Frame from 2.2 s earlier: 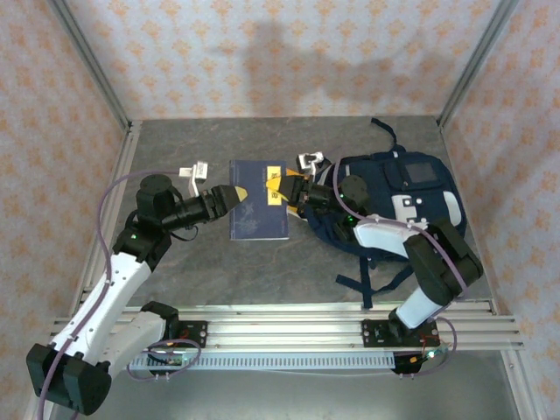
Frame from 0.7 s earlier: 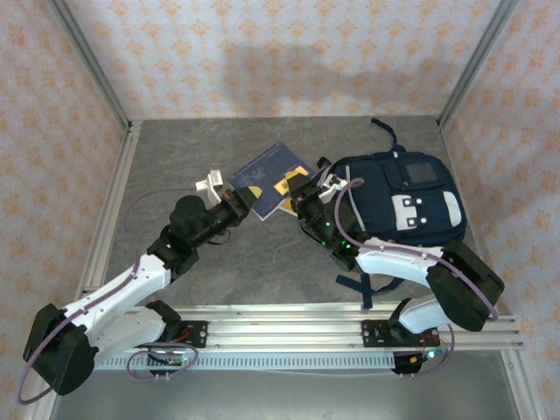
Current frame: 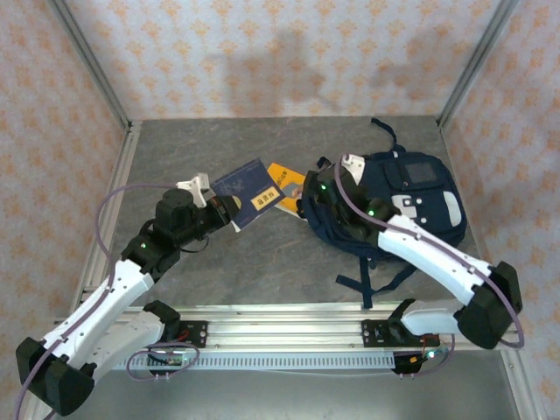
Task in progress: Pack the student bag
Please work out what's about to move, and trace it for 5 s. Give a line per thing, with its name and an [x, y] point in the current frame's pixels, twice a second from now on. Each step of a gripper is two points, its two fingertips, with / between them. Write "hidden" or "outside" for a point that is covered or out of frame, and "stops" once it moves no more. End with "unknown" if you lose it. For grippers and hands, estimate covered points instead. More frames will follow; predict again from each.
dark blue book with yellow label: [248, 193] [253, 199] [254, 200] [254, 201] [277, 202] [308, 204] [327, 203] [337, 200] hidden hidden hidden
navy backpack: [385, 206] [385, 206] [385, 206] [385, 206] [375, 210] [363, 216] [360, 217] [359, 215] [361, 210] [363, 207] [364, 207]
robot's left gripper: [236, 201]/[238, 201] [241, 206]/[243, 205] [242, 208]/[243, 207] [242, 208]/[243, 207] [245, 207]/[246, 207] [295, 206]/[297, 206] [318, 206]/[319, 206] [331, 204]/[333, 204] [359, 210]/[361, 209] [360, 206]/[371, 201] [331, 211]/[346, 207]
robot's right gripper: [315, 176]/[347, 185] [317, 186]/[345, 186] [319, 187]/[332, 190] [321, 192]/[321, 192] [330, 181]/[330, 181] [349, 179]/[350, 179] [341, 184]/[341, 184] [339, 179]/[339, 179] [335, 174]/[335, 174] [344, 167]/[344, 167] [342, 171]/[342, 171]

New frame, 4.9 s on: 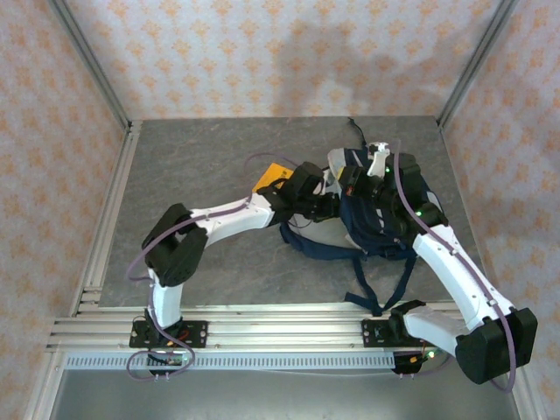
yellow book with cartoon cover: [287, 189] hidden [287, 189] [287, 189] [287, 189] [282, 191] [262, 209] [252, 234] [253, 251] stops
robot's left gripper: [338, 213]/[354, 209] [300, 210]/[317, 209] [237, 225]/[256, 225] [214, 234]/[234, 235] [214, 249]/[233, 245] [214, 245]/[232, 241] [200, 247]/[219, 241] [203, 233]/[222, 226] [221, 243]/[238, 235] [227, 249]/[244, 243] [228, 250]/[244, 244]
robot's right gripper: [341, 171]/[341, 171] [343, 175]/[343, 175] [345, 187]/[348, 187] [305, 169]/[316, 168] [286, 174]/[286, 174] [270, 190]/[271, 190] [255, 209]/[256, 209] [253, 262]/[253, 261] [266, 242]/[282, 243] [265, 241]/[278, 244] [267, 241]/[275, 244]

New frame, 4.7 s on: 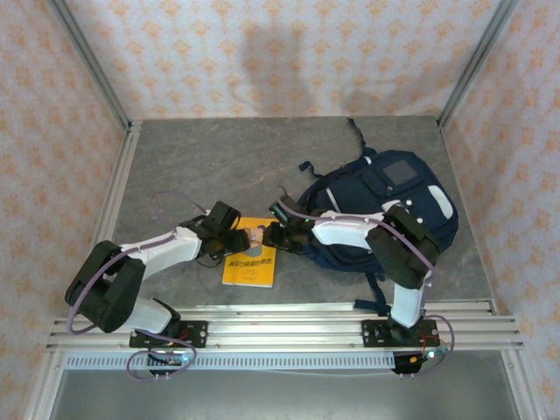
yellow book with cartoon cover: [251, 252] [252, 251] [253, 250] [251, 246] [253, 237] [259, 220] [261, 216] [265, 213] [283, 199] [297, 183] [300, 177]
robot's left gripper: [228, 249]/[245, 244] [227, 249]/[243, 242] [229, 247]/[241, 240] [239, 240]/[244, 237] [237, 232]/[240, 230] [246, 216]/[248, 216] [250, 214]/[251, 214] [252, 212]/[253, 212] [243, 208]/[251, 205] [252, 207]/[256, 198] [257, 206]/[263, 195]
robot's right gripper: [266, 242]/[277, 245] [266, 241]/[273, 243] [266, 240]/[272, 242] [258, 233]/[264, 235] [262, 219]/[277, 222] [269, 199]/[285, 201] [276, 207]/[284, 209] [276, 200]/[275, 201] [299, 188]/[299, 189] [318, 177]/[318, 180] [317, 173]/[316, 176]

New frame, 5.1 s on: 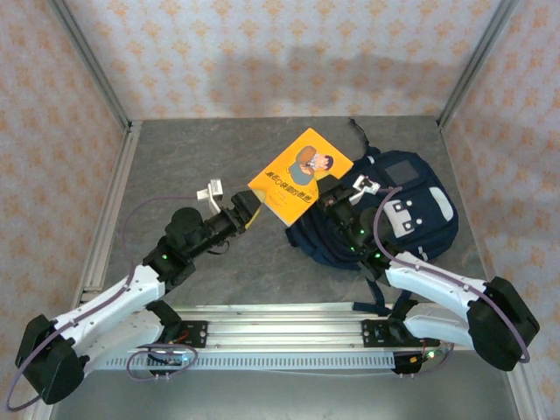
yellow book with cartoon cover: [300, 177] [299, 174] [303, 174] [273, 192] [250, 212] [250, 219] [251, 222] [262, 213] [274, 200] [287, 199] [314, 195]
navy backpack: [374, 210] [374, 210] [374, 210] [374, 210] [374, 210] [375, 210] [376, 210] [367, 211] [349, 216] [342, 214] [338, 211]
robot's left gripper: [258, 206]/[264, 195] [279, 195]/[282, 190] [283, 192]/[284, 191] [254, 197]/[256, 196] [235, 220]/[238, 219] [235, 226]/[238, 225] [235, 228]/[238, 228] [243, 221]/[246, 220] [257, 207]/[259, 206] [271, 201]/[273, 199] [300, 214]/[303, 213]
robot's right gripper: [317, 173]/[316, 175] [316, 171]/[315, 173] [320, 173]/[319, 175] [331, 183]/[337, 192] [317, 195]/[339, 195] [324, 220]/[349, 211] [334, 215]/[335, 215] [345, 202]/[345, 202] [339, 197]/[339, 197] [335, 190]/[335, 190] [334, 184]/[334, 184]

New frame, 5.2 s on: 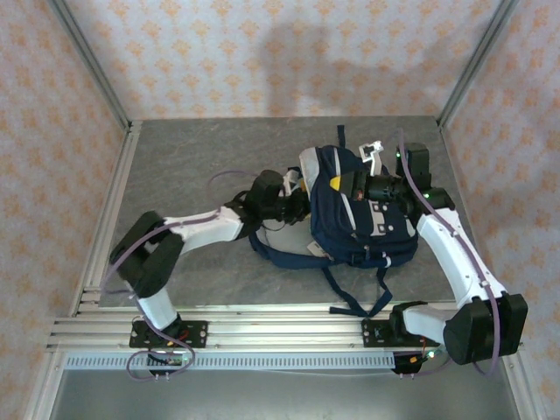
navy backpack: [337, 209] [336, 208] [335, 213] [335, 218] [335, 219] [335, 219] [334, 218] [330, 219] [330, 215] [322, 210] [313, 206]
robot's left gripper: [320, 207]/[322, 205] [336, 210]/[344, 204] [271, 197]/[287, 191] [262, 195]/[281, 194] [274, 201]/[274, 201] [278, 200]/[278, 200] [279, 186]/[279, 186] [267, 194]/[267, 194] [270, 183]/[270, 183] [273, 172]/[273, 172] [229, 201]/[236, 192]
robot's right gripper: [333, 182]/[333, 182] [335, 179]/[335, 179] [315, 195]/[316, 195] [300, 213]/[300, 213] [300, 213]/[300, 213] [317, 202]/[317, 202] [321, 199]/[321, 199] [312, 207]/[312, 207] [312, 180]/[312, 180] [309, 164]/[309, 163] [312, 187]/[312, 187]

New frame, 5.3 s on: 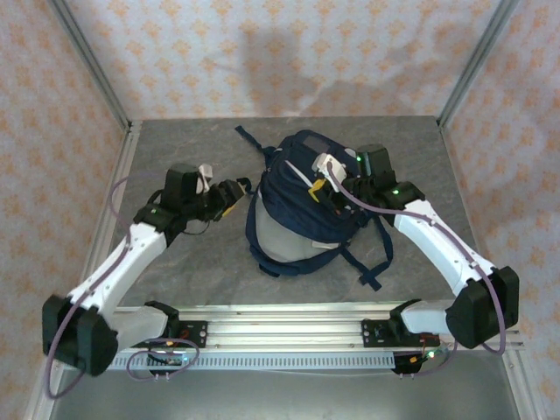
navy backpack: [308, 203] [309, 204] [309, 205] [310, 207] [306, 204] [293, 186] [293, 175] [299, 178] stops
robot's left gripper: [233, 202]/[243, 193] [251, 185]/[259, 176] [260, 195]/[267, 187] [263, 198]/[263, 198] [242, 186]/[244, 183] [208, 186]/[222, 174] [245, 232]/[259, 232] [256, 222]/[271, 224] [262, 214]/[275, 217] [247, 210]/[262, 211] [226, 216]/[241, 215]
robot's right gripper: [311, 189]/[312, 189] [314, 197]/[314, 197] [314, 197]/[314, 197] [314, 191]/[314, 191] [307, 177]/[307, 177] [280, 157]/[280, 157] [266, 146]/[266, 147] [270, 146]/[270, 147] [270, 147]/[270, 147] [287, 146]/[298, 152] [271, 165]/[283, 167]

